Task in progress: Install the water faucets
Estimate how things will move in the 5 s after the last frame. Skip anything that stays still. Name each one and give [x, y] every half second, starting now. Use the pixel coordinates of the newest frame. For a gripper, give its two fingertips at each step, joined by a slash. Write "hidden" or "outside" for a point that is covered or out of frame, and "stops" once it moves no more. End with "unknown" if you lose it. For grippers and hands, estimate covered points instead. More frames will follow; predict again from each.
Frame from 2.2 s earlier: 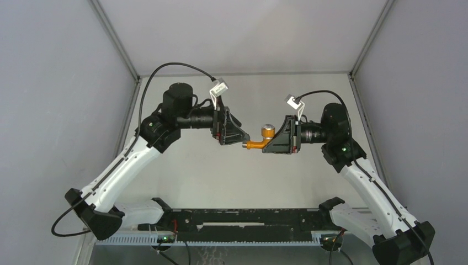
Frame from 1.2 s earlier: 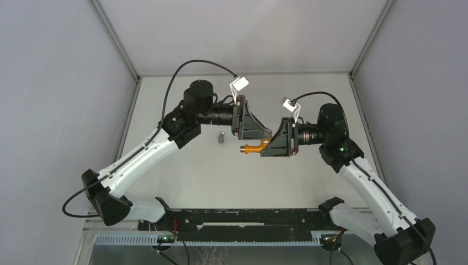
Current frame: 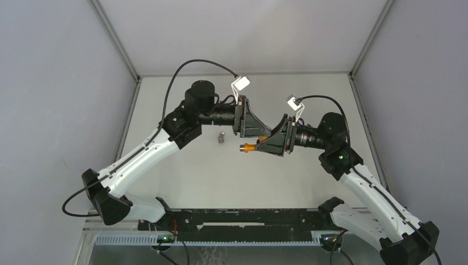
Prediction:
orange faucet with chrome knob: [263, 144] [263, 143] [263, 143] [265, 142] [279, 134] [290, 130] stops
robot's left gripper: [268, 130]/[271, 133] [268, 128]/[271, 131] [268, 129]/[271, 132] [268, 129]/[271, 132] [255, 125]/[265, 131] [213, 133]/[233, 133] [214, 139]/[232, 140] [215, 137]/[226, 138] [218, 138]/[224, 139] stops
robot's right gripper: [255, 147]/[256, 141] [251, 148]/[251, 143] [254, 146]/[255, 142] [255, 147]/[255, 144] [263, 140]/[264, 139] [283, 131]/[287, 130] [282, 132]/[287, 131] stops

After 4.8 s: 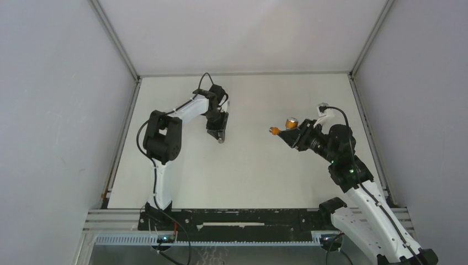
orange faucet with chrome knob: [287, 131] [287, 131] [287, 131] [287, 131] [287, 132] [287, 132] [287, 132] [287, 132] [285, 133] [279, 136] [266, 144]
small metal tee fitting: [222, 138] [222, 138] [221, 137] hidden hidden hidden [227, 139] [227, 139] [227, 134] [225, 119] [226, 118]
robot's left gripper: [219, 138]/[224, 139] [220, 139]/[223, 139] [220, 136]/[223, 137] [227, 138]/[230, 138] [224, 139]/[232, 140] [221, 141]/[234, 142] [224, 140]/[234, 140] [224, 142]/[230, 142] [225, 139]/[230, 140] [228, 137]/[229, 137] [227, 118]/[229, 118]
robot's right gripper: [279, 132]/[283, 132] [279, 132]/[283, 132] [278, 133]/[282, 133] [278, 133]/[282, 133] [278, 133]/[283, 133] [278, 133]/[283, 133] [278, 134]/[283, 134] [279, 134]/[283, 134] [279, 134]/[283, 134] [276, 136]/[280, 136] [260, 147]/[264, 141]

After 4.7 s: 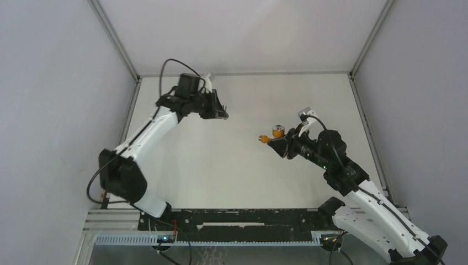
orange faucet with chrome knob: [276, 138] [258, 151] [253, 153] [253, 152] [249, 156] [248, 158] stops
small metal tee fitting: [224, 112] [227, 123] [225, 129] [228, 133] [230, 135] stops
robot's left gripper: [226, 117]/[228, 117] [229, 128]/[230, 127] [227, 135]/[227, 134] [230, 138]/[230, 137] [232, 141]/[232, 140] stops
robot's right gripper: [269, 141]/[273, 139] [251, 153]/[255, 146] [247, 150]/[252, 143] [249, 149]/[253, 143] [242, 153]/[247, 147] [242, 155]/[246, 148] stops

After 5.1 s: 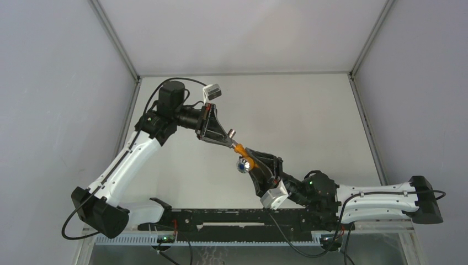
orange faucet with chrome knob: [246, 160] [248, 161] [248, 161] [248, 162] [248, 162] [249, 163] [250, 162] [252, 161] [255, 159] [262, 151] [265, 144]
small metal tee fitting: [230, 138] [231, 139] [232, 139] [232, 140] [232, 141] [234, 142] [236, 141] [236, 140] [236, 139] [238, 136] [239, 132]
robot's left gripper: [232, 144]/[232, 143] [233, 145]/[233, 144] [233, 145]/[233, 144] [234, 146]/[233, 145] [234, 147]/[234, 147] [236, 148]/[236, 147] [237, 147]/[237, 147] [239, 147]/[239, 146] [239, 145]/[239, 145] [241, 142]/[241, 141] [242, 138]/[242, 138]
robot's right gripper: [240, 156]/[244, 150] [241, 159]/[245, 152] [241, 159]/[245, 152] [240, 159]/[245, 153] [241, 161]/[245, 154] [242, 161]/[247, 154] [242, 161]/[247, 154] [245, 158]/[250, 151] [245, 156]/[250, 148] [250, 150]/[255, 143] [252, 147]/[255, 140]

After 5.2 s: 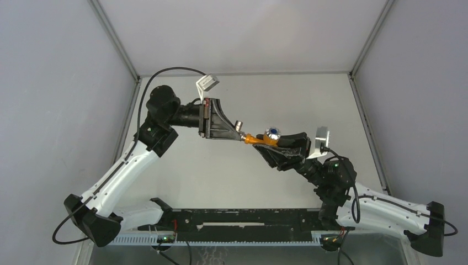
orange faucet with chrome knob: [266, 140] [263, 131] [254, 127] [251, 123] [248, 124] [247, 133] [248, 140] [251, 144] [251, 144] [248, 143] [244, 138]
small metal tee fitting: [238, 131] [235, 129] [228, 133] [228, 135] [229, 137] [234, 143] [236, 150] [237, 151] [236, 151] [232, 150] [225, 146]
robot's left gripper: [242, 136]/[242, 137] [239, 133]/[239, 134] [234, 136]/[235, 139] [235, 136]/[236, 139] [234, 138]/[236, 141] [234, 148]/[236, 152] [233, 152]/[235, 156] [237, 150]/[239, 154] [238, 150]/[240, 154] [236, 149]/[238, 153] [226, 146]/[229, 149]
robot's right gripper: [252, 143]/[255, 136] [251, 136]/[252, 131] [245, 133]/[244, 130] [242, 129]/[242, 127] [239, 129]/[241, 130] [238, 139]/[241, 142] [239, 145]/[242, 148] [235, 147]/[244, 155] [238, 147]/[246, 155] [240, 143]/[249, 152] [259, 136]/[267, 136]

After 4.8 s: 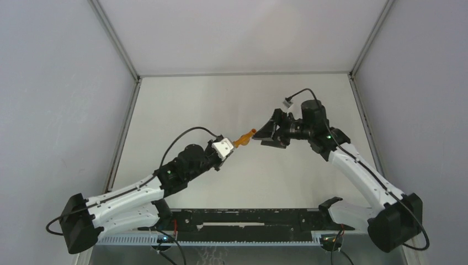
orange faucet with chrome knob: [244, 139] [242, 137] [246, 142] [243, 137] [241, 133] [244, 142] [249, 147] [250, 152] [249, 152] [249, 145] [250, 142]
small metal tee fitting: [227, 146] [220, 144] [223, 146] [218, 144] [220, 139] [224, 146] [227, 149] [227, 152] [227, 153] [227, 145] [227, 141]
robot's left gripper: [230, 146]/[232, 150] [224, 144]/[226, 148] [227, 148]/[229, 152] [223, 144]/[225, 148] [223, 140]/[225, 143] [227, 148]/[229, 151] [230, 153]/[231, 156] [231, 156]/[231, 158] [231, 157]/[230, 160] [230, 147]/[231, 157] [229, 137]/[233, 146]
robot's right gripper: [253, 136]/[261, 142] [262, 140]/[267, 133] [251, 149]/[251, 136] [244, 150]/[244, 141] [244, 157]/[243, 150] [240, 142]/[240, 134] [263, 155]/[270, 134] [257, 164]/[261, 139] [249, 160]/[249, 148] [249, 148]/[249, 145] [249, 145]/[250, 141]

